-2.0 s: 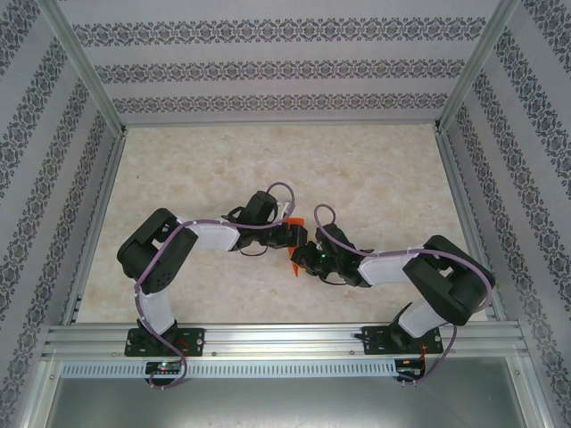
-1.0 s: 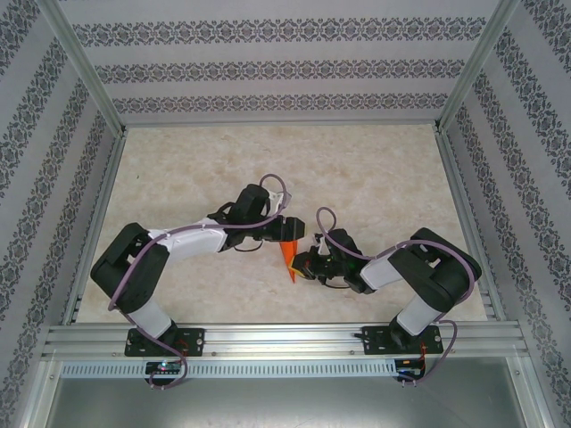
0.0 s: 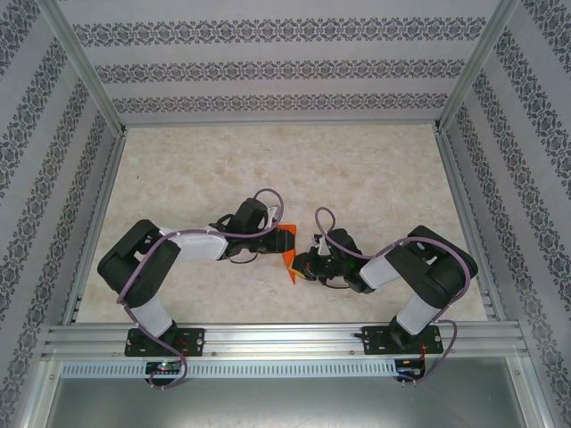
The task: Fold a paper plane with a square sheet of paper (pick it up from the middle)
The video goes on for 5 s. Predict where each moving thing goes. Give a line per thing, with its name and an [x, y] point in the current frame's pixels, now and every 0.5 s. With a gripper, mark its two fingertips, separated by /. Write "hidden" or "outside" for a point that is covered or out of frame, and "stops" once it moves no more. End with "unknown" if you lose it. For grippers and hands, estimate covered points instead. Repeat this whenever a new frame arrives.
robot's left gripper: [285, 246]/[295, 244] [287, 244]/[297, 243] [289, 244]/[298, 242] [289, 242]/[300, 241] [290, 241]/[301, 239] [290, 231]/[301, 230] [290, 242]/[301, 241] stops
robot's right gripper: [289, 267]/[289, 268] [287, 260]/[290, 264] [290, 259]/[293, 262] [291, 257]/[291, 257] [287, 260]/[287, 260] [291, 261]/[291, 262] [290, 260]/[290, 260] [289, 258]/[291, 260] [297, 264]/[300, 266] [301, 264]/[301, 264] [287, 259]/[287, 259]

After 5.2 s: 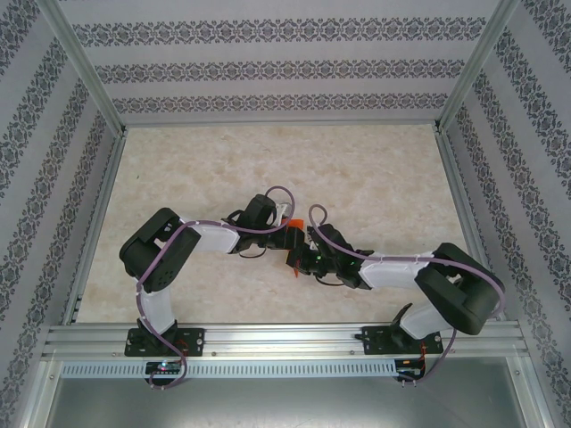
robot's right gripper: [286, 261]/[286, 261] [291, 263]/[291, 263] [293, 266]/[293, 267] [296, 272]/[296, 272] [297, 275]/[297, 275] [292, 262]/[294, 263] [292, 264]/[293, 265] [297, 268]/[299, 269] [291, 266]/[292, 267] [294, 278]/[294, 278] [298, 283]/[299, 284]

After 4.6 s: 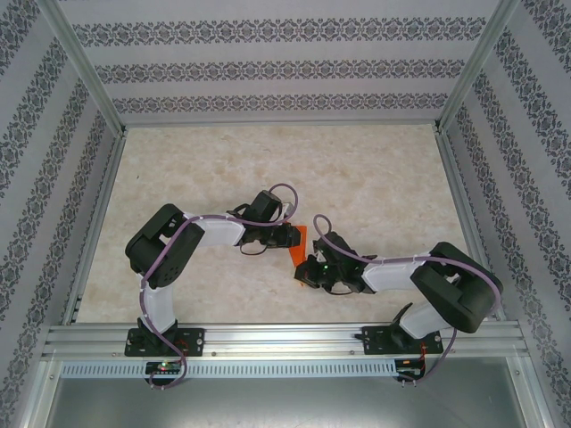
robot's left gripper: [294, 244]/[300, 243] [294, 244]/[300, 243] [294, 244]/[300, 243] [294, 244]/[300, 243] [291, 239]/[300, 238] [285, 246]/[291, 245] [287, 245]/[292, 244] [284, 236]/[289, 235] [273, 220]/[280, 219] [289, 220]/[294, 220] [290, 247]/[293, 246]
robot's right gripper: [294, 278]/[295, 279] [300, 284]/[301, 285] [291, 258]/[293, 260] [291, 264]/[293, 265] [288, 266]/[288, 266] [288, 266]/[288, 267] [289, 267]/[289, 267] [291, 270]/[291, 270] [293, 272]/[293, 272] [289, 270]/[289, 270] [288, 269]/[288, 269]

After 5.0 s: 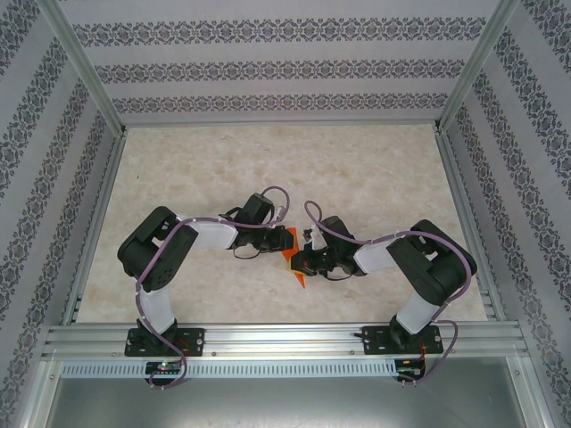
robot's right gripper: [288, 269]/[288, 269] [290, 265]/[291, 265] [287, 260]/[287, 260] [293, 265]/[293, 265] [298, 271]/[299, 271] [291, 274]/[292, 275] [295, 279]/[297, 280] [299, 284]/[301, 285] [286, 263]/[288, 264] [289, 269]/[291, 270] [304, 279]/[310, 281]

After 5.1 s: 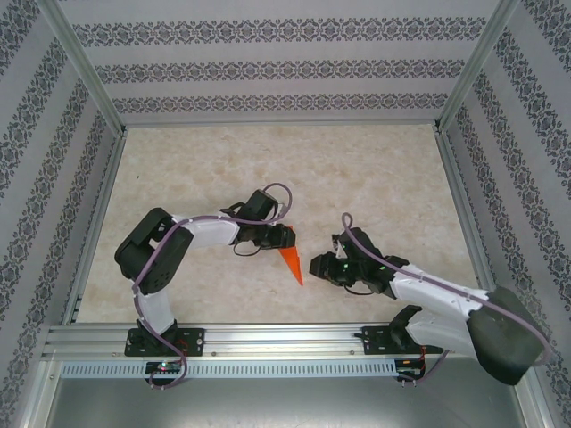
robot's left gripper: [285, 245]/[293, 243] [268, 234]/[292, 234] [265, 241]/[288, 242] [261, 249]/[269, 249] [264, 249]/[268, 249] [264, 249]/[268, 249] [263, 250]/[267, 250] [263, 250]/[267, 250] [263, 250]/[267, 250] [260, 237]/[272, 237] [241, 237]/[254, 236]
robot's right gripper: [309, 271]/[316, 274] [320, 251]/[333, 257] [318, 248]/[331, 255] [302, 250]/[315, 256] [287, 252]/[300, 256] [281, 255]/[292, 259] [280, 260]/[291, 263] [285, 261]/[293, 262] [283, 262]/[287, 262] [292, 251]/[294, 251] [292, 237]/[294, 236]

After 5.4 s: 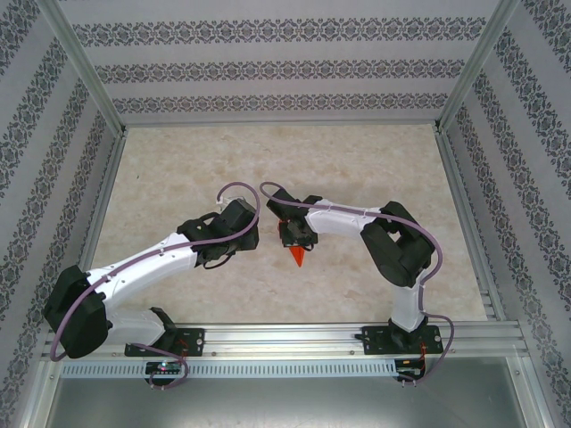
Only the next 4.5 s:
robot's left gripper: [239, 235]/[252, 234] [240, 235]/[252, 234] [240, 235]/[252, 234] [236, 230]/[248, 228] [234, 231]/[246, 229] [231, 229]/[244, 227] [215, 225]/[236, 222] [200, 224]/[229, 220] [186, 221]/[222, 215] [166, 218]/[201, 210]
robot's right gripper: [292, 242]/[297, 242] [291, 243]/[297, 243] [289, 243]/[298, 242] [287, 243]/[298, 243] [288, 243]/[301, 242] [291, 223]/[309, 222] [354, 196]/[386, 202] [383, 200]/[414, 206] [373, 187]/[403, 188] [379, 187]/[409, 190]

